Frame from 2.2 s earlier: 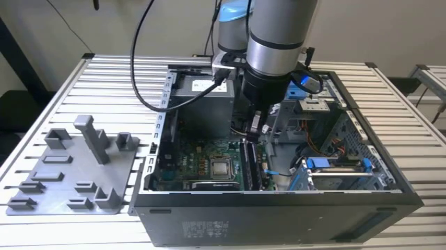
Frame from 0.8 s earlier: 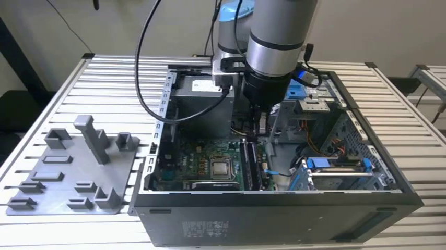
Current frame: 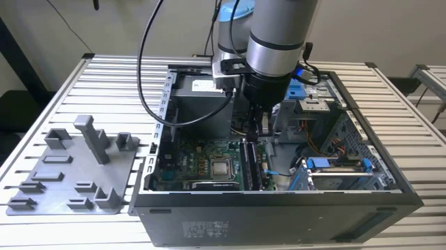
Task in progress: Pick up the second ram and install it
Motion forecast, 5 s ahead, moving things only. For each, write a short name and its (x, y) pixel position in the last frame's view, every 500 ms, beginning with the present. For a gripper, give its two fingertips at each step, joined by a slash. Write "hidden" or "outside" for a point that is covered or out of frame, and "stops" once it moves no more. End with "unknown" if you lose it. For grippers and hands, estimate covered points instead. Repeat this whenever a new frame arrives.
gripper: (252, 138)/(252, 139) (252, 138)/(252, 139) (252, 139)/(252, 139) (252, 140)/(252, 140) (251, 143)/(251, 143) (250, 145)/(250, 146) (250, 148)/(250, 148) (249, 150)/(249, 150) (249, 152)/(249, 152) stops

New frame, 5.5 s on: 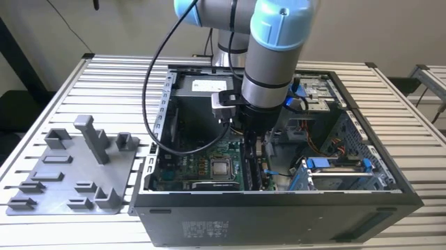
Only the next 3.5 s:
gripper: (248, 156)/(248, 156) (248, 156)/(248, 157) (248, 156)/(248, 156) (248, 156)/(248, 156) (248, 154)/(248, 154) (249, 150)/(249, 150) (250, 147)/(250, 148) (250, 146)/(250, 146)

